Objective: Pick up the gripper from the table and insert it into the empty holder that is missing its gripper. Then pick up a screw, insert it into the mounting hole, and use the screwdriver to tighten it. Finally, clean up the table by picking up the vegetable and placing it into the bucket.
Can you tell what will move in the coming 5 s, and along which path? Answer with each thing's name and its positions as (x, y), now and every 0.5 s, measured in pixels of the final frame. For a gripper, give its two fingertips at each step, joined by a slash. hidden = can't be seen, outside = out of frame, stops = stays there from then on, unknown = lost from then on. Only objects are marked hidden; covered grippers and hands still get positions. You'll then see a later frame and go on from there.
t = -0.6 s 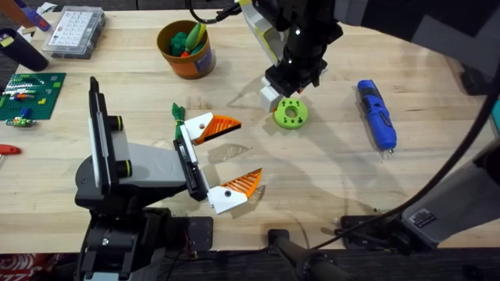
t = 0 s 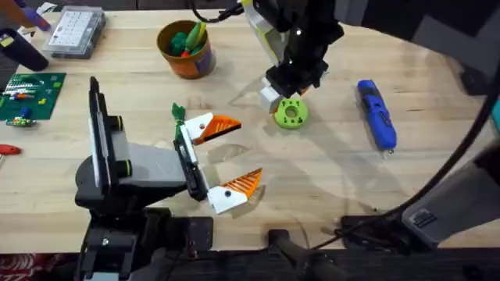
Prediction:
robot's right gripper: (275, 108)/(297, 93) (288, 114)/(313, 99) (305, 133)/(331, 118) (302, 129)/(327, 114) (295, 128)/(319, 114) (290, 129)/(313, 116) (287, 119)/(311, 109) (288, 122)/(312, 113) (291, 124)/(309, 117) (292, 122)/(307, 116) (292, 121)/(305, 116)

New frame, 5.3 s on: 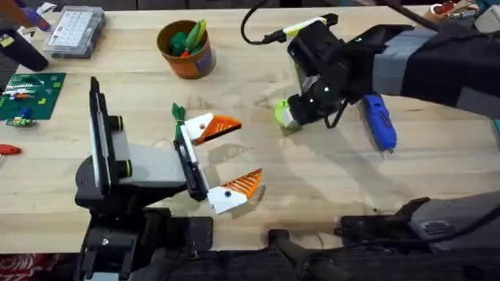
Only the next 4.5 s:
robot's right gripper: (292, 121)/(305, 116) (295, 121)/(303, 118) (297, 121)/(302, 119) (299, 121)/(301, 120) (300, 121)/(300, 121) (300, 120)/(300, 120) (309, 103)/(309, 103) (295, 65)/(295, 65) (279, 41)/(279, 41) (255, 46)/(255, 46)

